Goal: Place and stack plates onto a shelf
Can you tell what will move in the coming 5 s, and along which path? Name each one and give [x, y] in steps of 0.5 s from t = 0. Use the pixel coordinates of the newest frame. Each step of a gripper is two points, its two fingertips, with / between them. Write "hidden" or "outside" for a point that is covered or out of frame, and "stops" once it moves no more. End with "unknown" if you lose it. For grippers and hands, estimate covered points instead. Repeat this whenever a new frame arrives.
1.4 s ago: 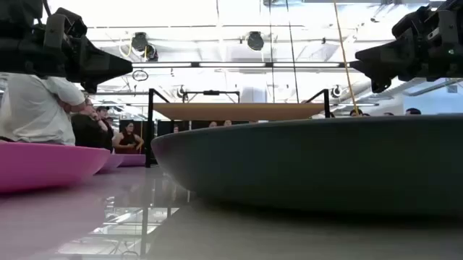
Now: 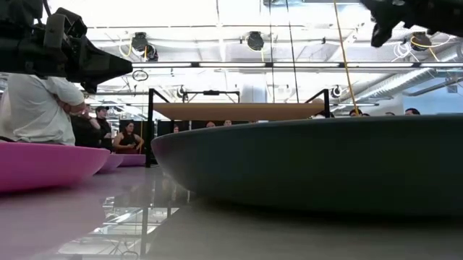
peach plate: hidden hidden hidden hidden hidden hidden hidden [348, 58] [293, 0] [274, 74] [275, 87]
robot's right gripper: outside/[354, 4] [347, 60]/[343, 70] [378, 100]/[372, 108] [410, 118]/[402, 124] [419, 151]/[412, 152] [425, 170]/[420, 169] [405, 128]/[405, 128] outside outside [274, 62]/[274, 62] [278, 85]/[278, 85]

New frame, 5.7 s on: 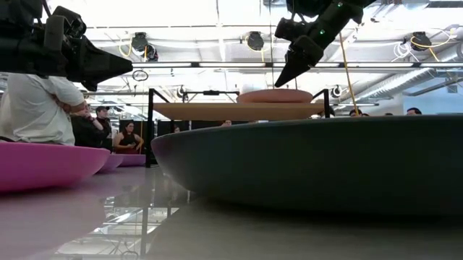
purple plate: [113, 160] [113, 160] [113, 160] [113, 160] [113, 160] [113, 160] [113, 160] [110, 158] [101, 146] [118, 107] [191, 77]
robot's left gripper: [133, 66]/[132, 63] [133, 66]/[132, 63] [143, 52]/[143, 50] [139, 104]/[141, 104] [108, 152]/[110, 153] [117, 130]/[120, 132] [104, 149]/[108, 154] [100, 163]/[103, 168] [101, 154]/[101, 154] [115, 93]/[115, 93] [197, 48]/[197, 48]
robot's right gripper: [278, 85]/[278, 86] [275, 72]/[275, 73] [291, 11]/[289, 15] [327, 4]/[322, 10] outside/[325, 4] [330, 1]/[325, 8] [330, 2]/[325, 8] [330, 9]/[325, 14] [329, 8]/[325, 14] [329, 8]/[325, 14] [328, 2]/[324, 8]

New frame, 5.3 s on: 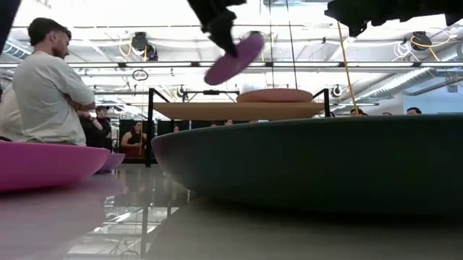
purple plate: [234, 59] [268, 72] [276, 90] stops
robot's left gripper: [239, 58]/[239, 58] [264, 74]/[263, 75] [265, 72]/[265, 76] [240, 22]/[246, 23] outside outside outside [198, 7]/outside [199, 11]/[202, 3] stops
robot's right gripper: [330, 8]/[325, 14] outside/[331, 6] outside/[331, 6] [337, 11]/[333, 17] [341, 5]/[335, 12] [332, 41]/[329, 45] [348, 107]/[346, 108] [360, 149]/[360, 143] [365, 164]/[366, 158] [370, 159]/[370, 159] [348, 113]/[348, 113]

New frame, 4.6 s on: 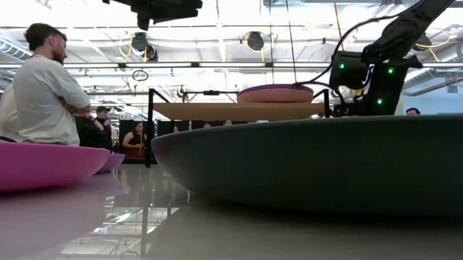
black plate: hidden [343, 93] [319, 80] [288, 63] [274, 85] [275, 89] stops
robot's left gripper: [199, 11]/[202, 3] [199, 12]/[202, 4] [199, 15]/[203, 7] [199, 18]/[203, 10] [199, 18]/[202, 11] [195, 31]/[197, 23] [211, 76]/[207, 81] [224, 116]/[214, 124] [224, 150]/[211, 159] [226, 168]/[219, 173] [233, 97]/[232, 98]
robot's right gripper: [368, 156]/[368, 156] [343, 98]/[343, 98] [306, 40]/[306, 40] [291, 62]/[291, 62] [295, 66]/[295, 64] [297, 44]/[296, 46] [306, 30]/[303, 33] outside outside outside outside

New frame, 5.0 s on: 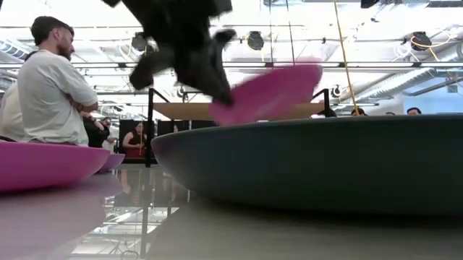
magenta plate: [265, 96] [265, 81] [265, 67] [267, 58] [272, 75] [274, 84] stops
robot's left gripper: [233, 97]/[232, 98] [234, 20]/[233, 20] [243, 24]/[243, 24] [254, 63]/[254, 63] [261, 68]/[260, 71] [253, 23]/[254, 25] outside outside [180, 5]/outside [181, 2]/outside [181, 1]/outside
robot's right gripper: outside outside outside outside outside outside [398, 32]/[382, 42] outside/[462, 137] outside outside outside

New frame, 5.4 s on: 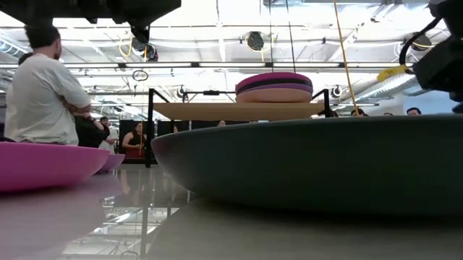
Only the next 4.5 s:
beige plate: hidden [446, 30] [334, 14] [243, 10] [226, 30] [209, 50] [205, 66] [205, 80] [202, 87] [200, 91]
robot's left gripper: [181, 1]/outside [181, 2]/outside [183, 3]/outside outside outside outside outside stops
robot's right gripper: outside [432, 86]/[432, 86] outside [256, 18]/[256, 18] [231, 44]/[231, 44] [233, 61]/[233, 61] [231, 78]/[231, 78] [231, 82]/[231, 82] [229, 86]/[230, 87] [228, 86]/[230, 87]

